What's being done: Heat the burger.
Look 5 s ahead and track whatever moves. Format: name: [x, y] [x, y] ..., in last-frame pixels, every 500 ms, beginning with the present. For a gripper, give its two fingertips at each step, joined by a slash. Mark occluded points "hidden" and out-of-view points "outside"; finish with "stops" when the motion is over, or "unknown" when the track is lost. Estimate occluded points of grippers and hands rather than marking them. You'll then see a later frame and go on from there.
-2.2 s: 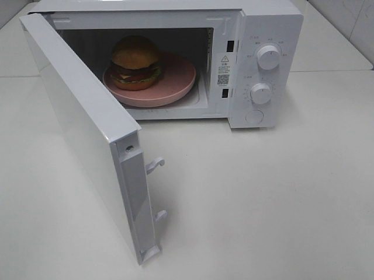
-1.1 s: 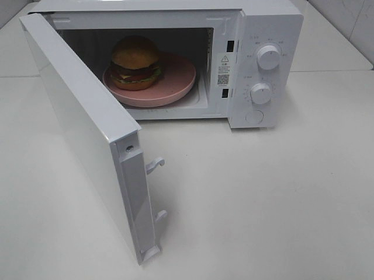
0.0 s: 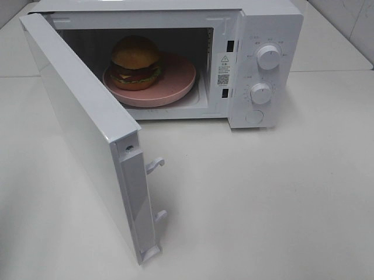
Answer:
white microwave door: [91, 131] [91, 131] [91, 131] [91, 131] [91, 131] [91, 131] [97, 127] [129, 103] [139, 79] [138, 75] [138, 73]
left gripper: outside outside outside outside [1, 90]/[2, 121] [16, 94]/[19, 124] [51, 95]/[55, 123] [87, 80]/[93, 105] [136, 74]/[149, 98] [174, 66]/[191, 87] [214, 68]/[233, 90]

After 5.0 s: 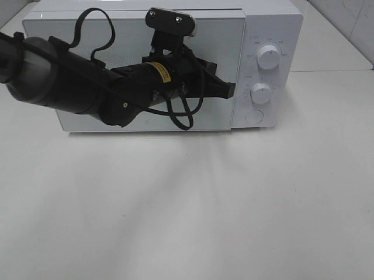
left gripper: [214, 68]/[233, 90] [226, 66]/[246, 85] [260, 104]/[256, 131] [241, 147]/[224, 185] [171, 127]/[156, 176] [54, 47]/[57, 100] outside outside outside outside outside

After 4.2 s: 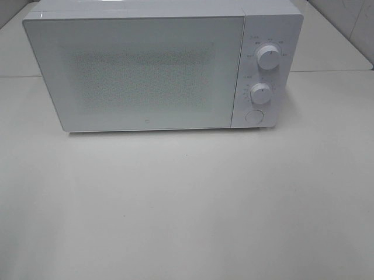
right gripper: outside outside outside outside outside outside outside outside [362, 54]/[373, 64] [357, 64]/[373, 73] [323, 74]/[367, 84]

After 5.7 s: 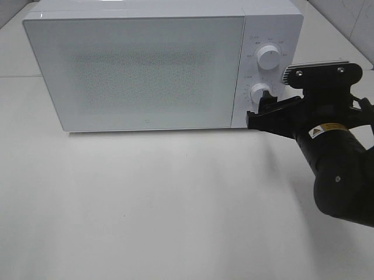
right gripper: [266, 93]/[304, 98] [244, 90]/[282, 93] [238, 87]/[277, 90] [237, 88]/[276, 90] [237, 89]/[275, 91] [246, 90]/[272, 92] [253, 88]/[269, 97] [259, 84]/[262, 102] [260, 83]/[260, 103] [260, 83]/[260, 103] [257, 80]/[262, 97]

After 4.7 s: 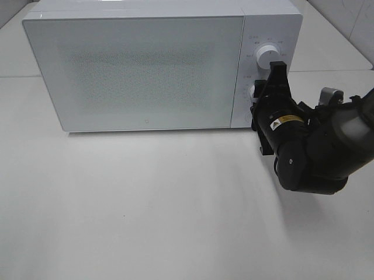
right gripper: [260, 83]/[260, 103] [255, 78]/[262, 93] [250, 72]/[265, 83] [236, 94]/[255, 89] [231, 132]/[248, 121] outside outside outside outside outside outside

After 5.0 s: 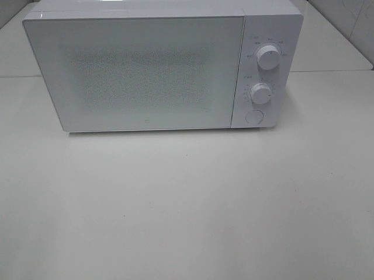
right gripper: outside outside outside outside outside outside [355, 63]/[362, 72] [344, 77]/[348, 81] [338, 85]/[340, 89] [331, 102]/[332, 107] [302, 127]/[303, 132]

